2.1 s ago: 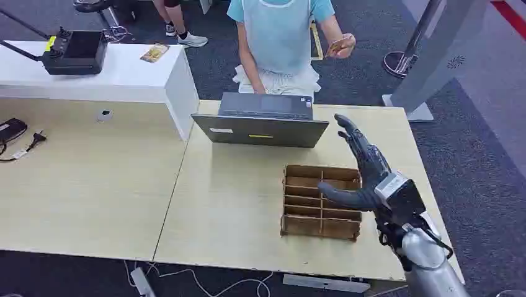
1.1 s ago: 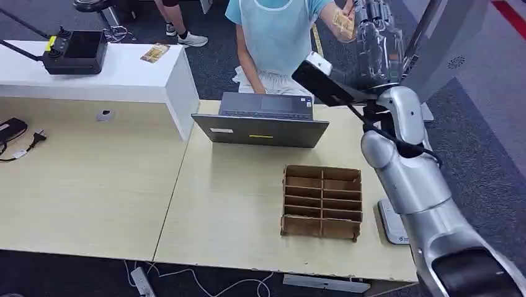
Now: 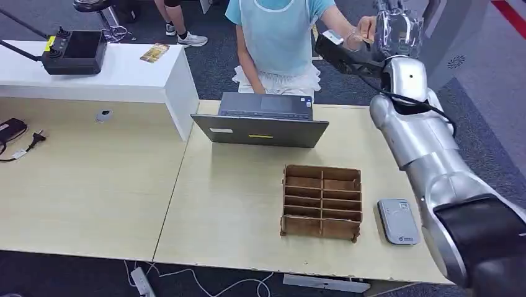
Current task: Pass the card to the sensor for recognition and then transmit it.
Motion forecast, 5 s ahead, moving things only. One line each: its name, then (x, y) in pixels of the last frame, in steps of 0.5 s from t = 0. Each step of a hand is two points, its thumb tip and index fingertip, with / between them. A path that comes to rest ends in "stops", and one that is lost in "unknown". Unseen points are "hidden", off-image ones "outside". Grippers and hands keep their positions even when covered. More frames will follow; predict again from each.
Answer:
yellow card: (353, 35) (362, 31) (374, 28) (386, 24) (386, 29) (404, 55) (426, 87) (434, 122) (425, 156) (422, 177) (419, 190)
robot hand: (355, 51)/(379, 2) (365, 40)/(372, 17) (376, 33)/(381, 16) (390, 27)/(398, 9) (392, 24)/(405, 12) (410, 49)/(423, 39) (432, 81)/(444, 72) (440, 116)/(450, 108) (430, 152)/(439, 143) (427, 173)/(433, 163) (424, 185)/(426, 174)
human hand on the right: (359, 34)/(365, 34) (359, 32)/(365, 28) (351, 43)/(358, 41) (337, 69)/(344, 72) (336, 101)/(342, 104) (335, 108)/(341, 110) stops

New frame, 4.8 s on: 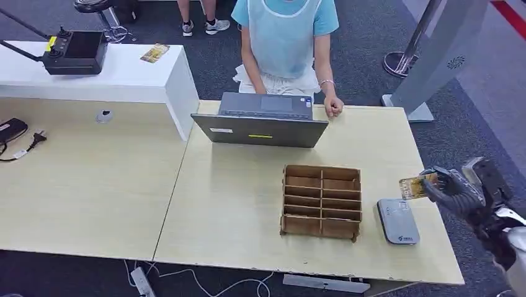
yellow card: (419, 186) (418, 194) (415, 206) (409, 214) (406, 219) (405, 222) (402, 218) (399, 213) (399, 207) (405, 191) (411, 175)
robot hand: (424, 181)/(427, 171) (423, 190)/(425, 180) (419, 202)/(420, 191) (413, 209)/(415, 198) (411, 214)/(411, 203) (409, 217)/(409, 207) (405, 213)/(408, 204) (402, 209)/(407, 201) (401, 203)/(406, 194) (407, 187)/(411, 178) (413, 171)/(416, 162)

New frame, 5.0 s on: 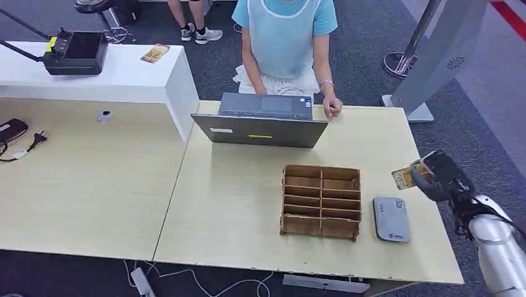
yellow card: (411, 175) (408, 128) (399, 83) (368, 47) (349, 40) (343, 46) (344, 54) (344, 56) (343, 56) (342, 54) (339, 91)
robot hand: (413, 171)/(416, 162) (410, 129)/(410, 116) (401, 87)/(400, 68) (370, 52)/(374, 30) (352, 45)/(353, 26) (346, 51)/(346, 33) (347, 58)/(347, 42) (347, 60)/(346, 45) (344, 63)/(346, 42) (331, 73)/(347, 26) (320, 72)/(342, 17)
human hand on the right: (332, 107)/(338, 111) (332, 107)/(338, 111) (332, 107)/(338, 111) (332, 107)/(338, 111) (332, 107)/(338, 111) (332, 107)/(338, 110) (332, 104)/(338, 107) (334, 85)/(340, 89) (338, 61)/(343, 67) (341, 54)/(346, 59) (339, 89)/(343, 95)

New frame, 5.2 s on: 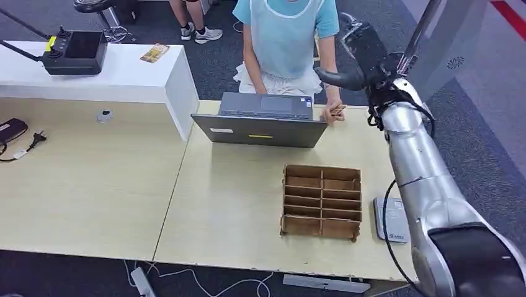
robot hand: (316, 70)/(340, 15) (340, 106)/(362, 46) (351, 162)/(375, 94) (350, 201)/(380, 133) (349, 221)/(380, 157) (351, 226)/(370, 172) (364, 233)/(379, 181) (360, 240)/(371, 188) (354, 245)/(361, 193) (351, 244)/(358, 193) (348, 243)/(354, 193)

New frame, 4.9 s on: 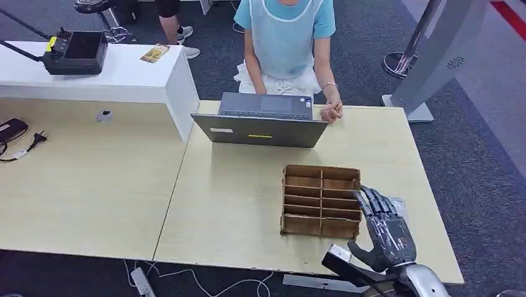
robot hand: (349, 244)/(355, 193) (346, 241)/(350, 192) (345, 238)/(349, 192) (346, 237)/(350, 191) (348, 235)/(351, 191) (348, 234)/(352, 193) (349, 233)/(350, 195) (349, 231)/(351, 200) (349, 228)/(350, 206) (349, 224)/(348, 211) (349, 222)/(347, 213)

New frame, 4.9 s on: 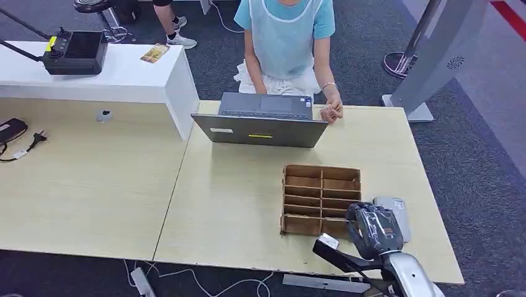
robot hand: (349, 223)/(348, 213) (348, 219)/(346, 212) (349, 214)/(350, 207) (346, 219)/(351, 192) (343, 222)/(350, 177) (345, 216)/(350, 180) (347, 217)/(351, 188) stops

